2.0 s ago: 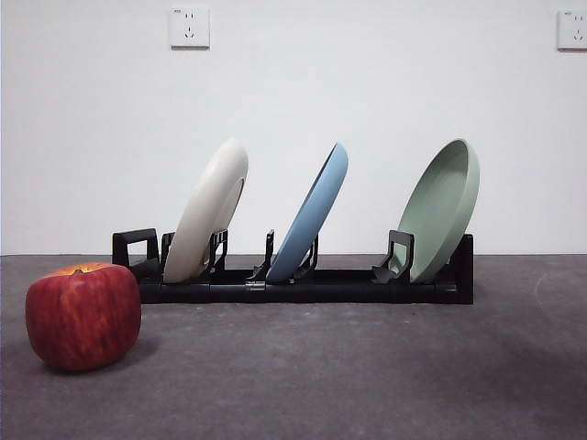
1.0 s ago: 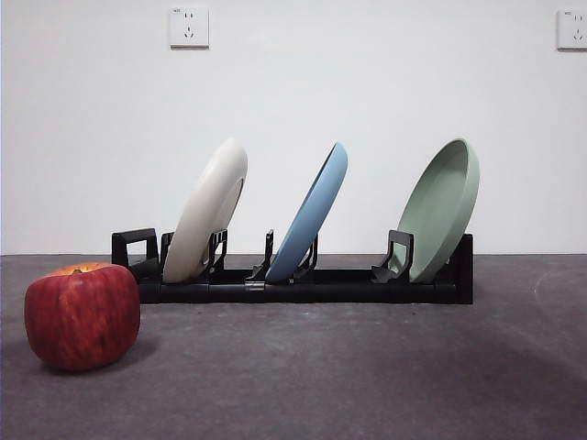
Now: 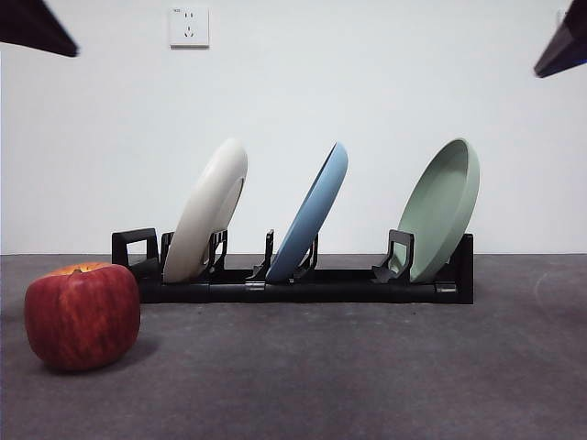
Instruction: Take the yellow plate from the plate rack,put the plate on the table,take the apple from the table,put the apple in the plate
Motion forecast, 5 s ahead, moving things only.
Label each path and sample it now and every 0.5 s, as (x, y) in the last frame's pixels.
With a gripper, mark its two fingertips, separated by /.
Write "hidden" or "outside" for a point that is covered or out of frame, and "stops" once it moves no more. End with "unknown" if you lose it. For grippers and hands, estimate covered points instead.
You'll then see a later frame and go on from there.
pale cream plate: (206, 211) (206, 211) (206, 211) (206, 192) (209, 47) (268, 60) (284, 248) (306, 341) (308, 351) stops
left gripper: (75, 55)/(78, 48) (174, 106)/(195, 91) (205, 142)/(231, 140) (220, 128)/(245, 136) outside outside (344, 219)/(363, 236) (371, 352)/(398, 381) (374, 360)/(430, 410) outside outside
right gripper: (535, 69)/(539, 76) (501, 65)/(539, 98) (500, 66)/(539, 99) (501, 66)/(538, 99) (501, 65)/(538, 98) outside outside outside outside outside outside

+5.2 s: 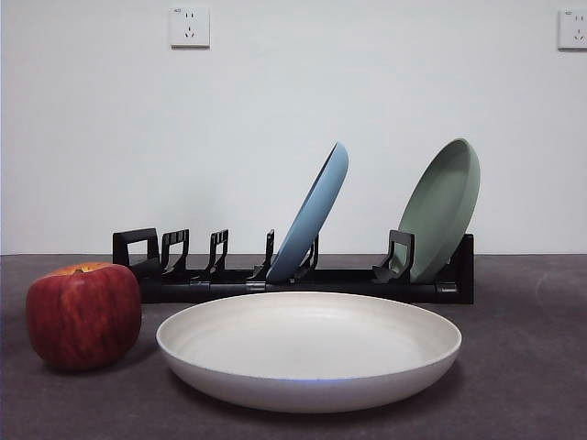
red apple: (83, 317) (83, 317) (83, 317) (82, 318) (145, 108) (396, 38) (370, 153) (322, 292) (308, 317) stops
right gripper: outside (92, 5)/(196, 56) (21, 245)/(138, 241) (17, 355)/(124, 326) (83, 131)/(179, 129) (350, 60)/(430, 47) (321, 186)/(409, 161) (274, 332)/(364, 294) (257, 358)/(352, 319) (249, 349)/(353, 315) (291, 193)/(379, 196)

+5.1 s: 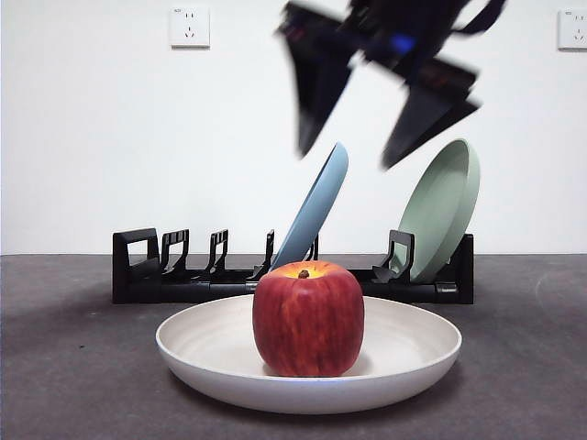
left gripper: outside outside outside (53, 102)/(57, 93) (41, 130)/(47, 120) outside outside outside outside outside outside
right gripper: (302, 156)/(385, 168) (474, 49)/(492, 51) outside (570, 0)/(561, 119) (559, 1)/(556, 148) (559, 1)/(556, 148) (559, 1)/(556, 148) (559, 1)/(556, 148) outside outside outside

